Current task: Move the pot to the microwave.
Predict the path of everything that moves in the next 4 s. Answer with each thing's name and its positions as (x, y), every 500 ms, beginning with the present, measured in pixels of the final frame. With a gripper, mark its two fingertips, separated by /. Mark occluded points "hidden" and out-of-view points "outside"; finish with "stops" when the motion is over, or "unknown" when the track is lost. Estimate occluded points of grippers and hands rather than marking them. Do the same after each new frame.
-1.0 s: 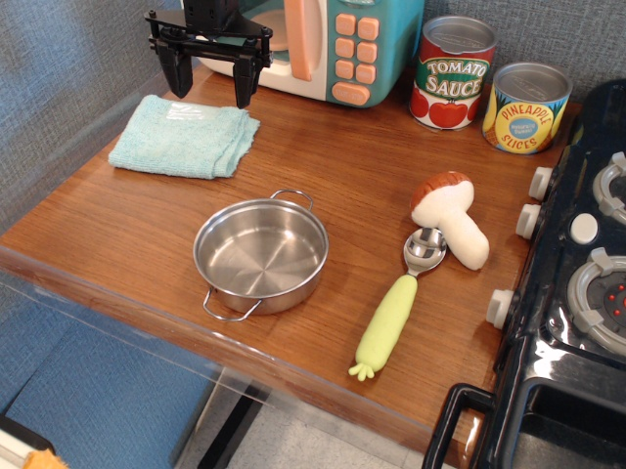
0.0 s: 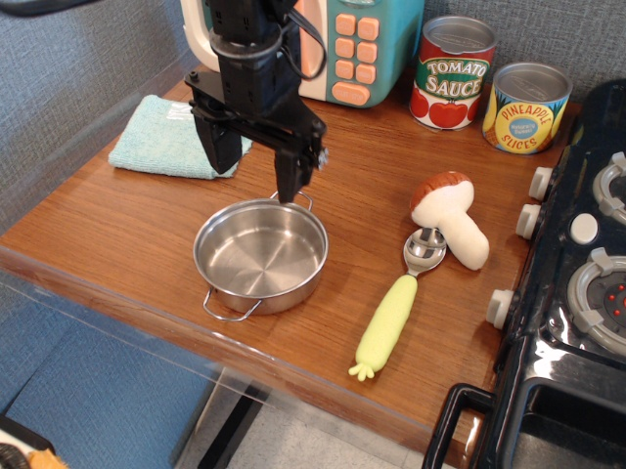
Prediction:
small steel pot: (261, 256) (261, 256) (261, 256) (255, 258) (235, 198) (280, 135) (302, 143) (307, 146) (309, 149)
black robot gripper: (223, 171)/(287, 200) (268, 251)/(327, 296) (271, 282)/(328, 326) (281, 298)/(303, 316) (273, 230)/(289, 240) (317, 162)/(330, 169) (332, 169)/(343, 175) (325, 148)/(367, 163) (318, 123)/(381, 144)

